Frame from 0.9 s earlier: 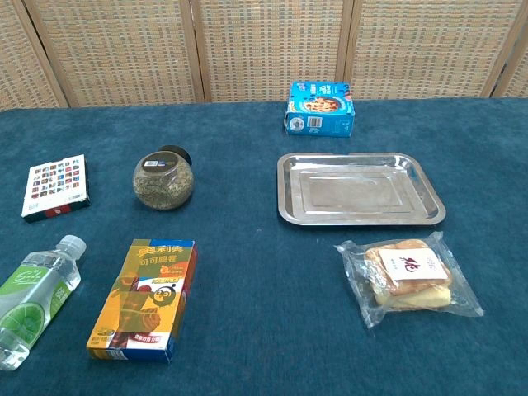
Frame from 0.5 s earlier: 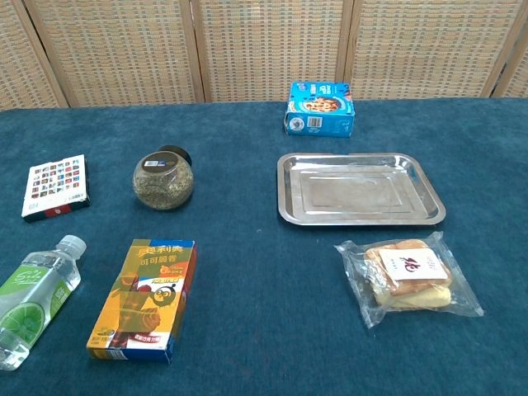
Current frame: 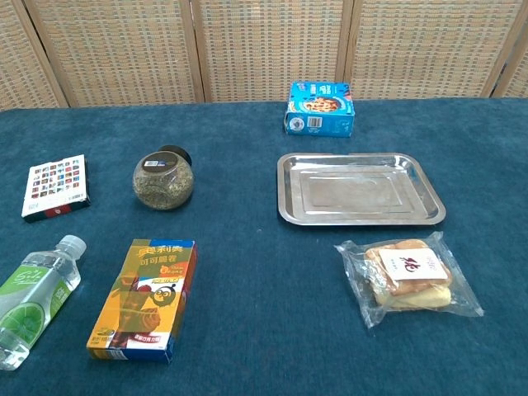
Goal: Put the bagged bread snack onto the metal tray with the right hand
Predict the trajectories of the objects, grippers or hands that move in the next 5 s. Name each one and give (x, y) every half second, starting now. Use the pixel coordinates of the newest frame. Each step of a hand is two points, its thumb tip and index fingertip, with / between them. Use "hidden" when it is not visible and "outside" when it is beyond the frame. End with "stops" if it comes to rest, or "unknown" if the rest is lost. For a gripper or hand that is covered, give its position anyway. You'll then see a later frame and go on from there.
bagged bread snack: (408, 276) (408, 276) (408, 276) (408, 276) (408, 276) (408, 276) (408, 276) (408, 276) (408, 276) (410, 279) (423, 288)
right robot hand: outside outside (526, 268)/(469, 166) (526, 298)/(427, 199) (508, 326)/(392, 229) (460, 290)/(361, 203) (450, 308)/(359, 221) (442, 305)/(357, 224) (444, 313)/(361, 236) (437, 316)/(363, 248) (432, 312)/(377, 262)

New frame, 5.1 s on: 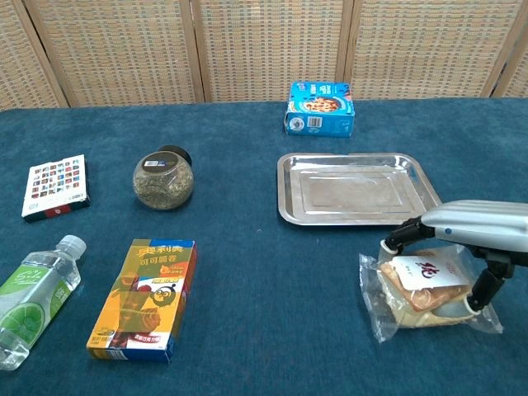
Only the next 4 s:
bagged bread snack: (427, 290) (429, 243) (398, 200) (382, 180) (373, 166) (364, 170) (356, 183) stops
right robot hand: (431, 311)/(380, 265) (434, 262)/(384, 218) (402, 216)/(360, 178) (383, 193)/(348, 160) (374, 178)/(340, 148) (374, 171)/(334, 140) (400, 133)/(352, 104) (454, 40)/(416, 30) outside

